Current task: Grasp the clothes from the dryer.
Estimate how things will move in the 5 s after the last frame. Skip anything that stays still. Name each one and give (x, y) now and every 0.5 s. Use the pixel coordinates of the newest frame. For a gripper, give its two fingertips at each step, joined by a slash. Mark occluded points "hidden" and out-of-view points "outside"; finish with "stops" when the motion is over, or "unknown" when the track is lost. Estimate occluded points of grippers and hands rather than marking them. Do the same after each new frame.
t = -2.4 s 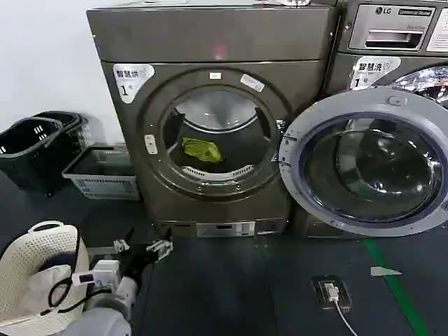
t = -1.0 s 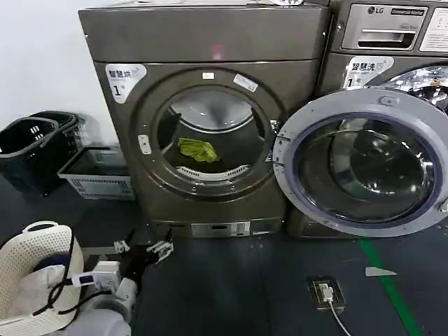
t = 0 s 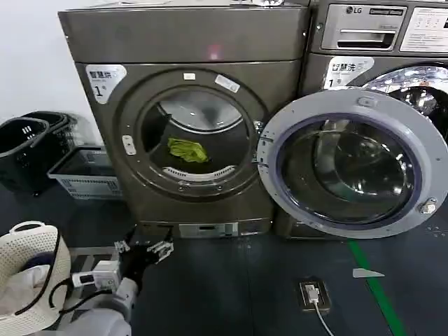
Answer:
yellow-green cloth: (188, 150) (183, 150) (179, 151) (178, 151) (176, 153) (175, 158) (174, 163) (173, 168) (172, 173) (170, 179) (168, 185)

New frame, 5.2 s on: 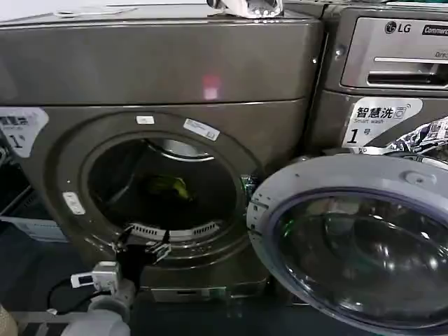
yellow-green cloth: (167, 187) (166, 196) (165, 205) (165, 212) (165, 214) stops
black robot gripper: (132, 228)/(167, 230) (131, 227)/(168, 230) (131, 227)/(168, 230) (132, 222)/(169, 226) (135, 211)/(171, 214) (139, 200)/(172, 202) (142, 198)/(173, 200) (145, 201)/(174, 203) (144, 208)/(173, 208) (145, 213)/(171, 212) (153, 212)/(169, 212)

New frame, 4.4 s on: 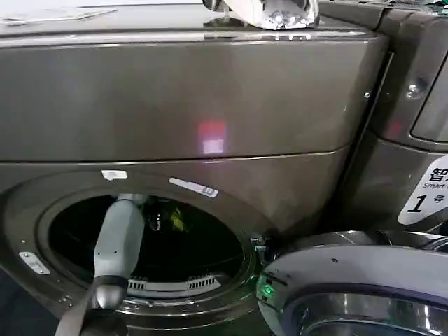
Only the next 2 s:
black robot gripper: (143, 213)/(171, 212) (151, 212)/(169, 212) (159, 212)/(167, 211) (161, 196)/(167, 196) (162, 178)/(167, 178)

